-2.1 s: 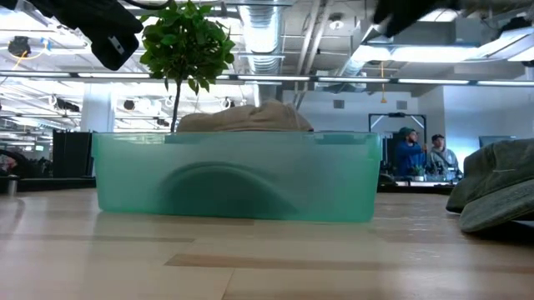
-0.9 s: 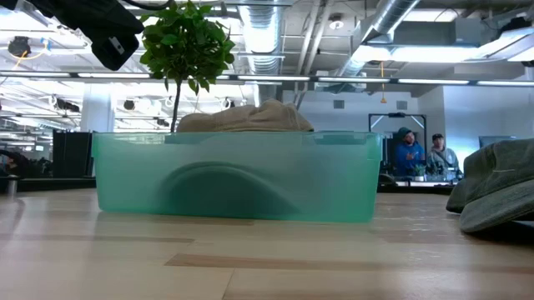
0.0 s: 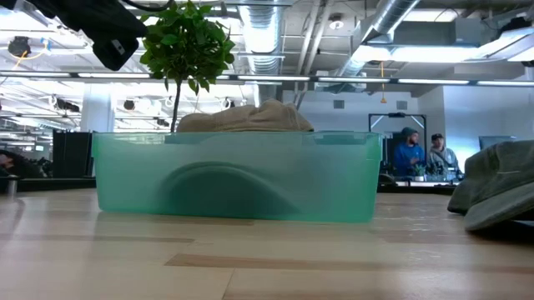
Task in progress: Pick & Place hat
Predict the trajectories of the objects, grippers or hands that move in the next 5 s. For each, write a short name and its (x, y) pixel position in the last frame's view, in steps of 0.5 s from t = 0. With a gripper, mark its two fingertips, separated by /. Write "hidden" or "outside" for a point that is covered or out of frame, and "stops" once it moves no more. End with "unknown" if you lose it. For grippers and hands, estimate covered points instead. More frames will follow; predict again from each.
dark olive green cap: (518, 187) (518, 185) (500, 164) (464, 120) (409, 67) (366, 50) (360, 83) (307, 82) (263, 93) hidden hidden
robot's left gripper: (144, 32)/(144, 32) (145, 35)/(145, 35) (143, 38)/(143, 38) (139, 36)/(139, 36) (133, 48)/(133, 48) (133, 50)/(133, 50) (165, 75)/(165, 75) (175, 78)/(175, 78) stops
robot's right gripper: outside outside outside (497, 48)/(498, 48) (415, 8)/(415, 8) outside (360, 40)/(360, 40) (319, 46)/(319, 46) (279, 61)/(279, 61) (266, 109)/(266, 109) (287, 122)/(287, 122)

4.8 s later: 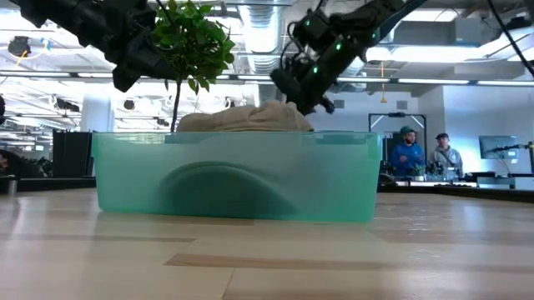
robot's left gripper: (177, 76)/(177, 76) (177, 77)/(177, 77) (177, 77)/(177, 77) (177, 78)/(177, 78) (175, 66)/(175, 66) (160, 60)/(160, 60) (135, 66)/(135, 66) (128, 54)/(128, 54) stops
robot's right gripper: (281, 124)/(281, 124) (290, 145)/(291, 145) (291, 118)/(298, 121) (298, 138)/(306, 142) (315, 138)/(316, 138) (327, 78)/(327, 78) (334, 42)/(334, 42) (355, 28)/(355, 28) (368, 37)/(368, 37) (422, 50)/(422, 50) (442, 36)/(442, 36)

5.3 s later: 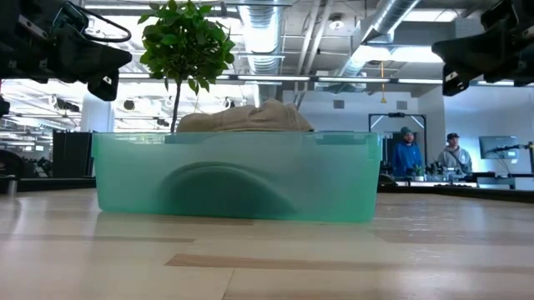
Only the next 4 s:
robot's right gripper: (434, 47)/(434, 47) (429, 66)/(429, 66) stops

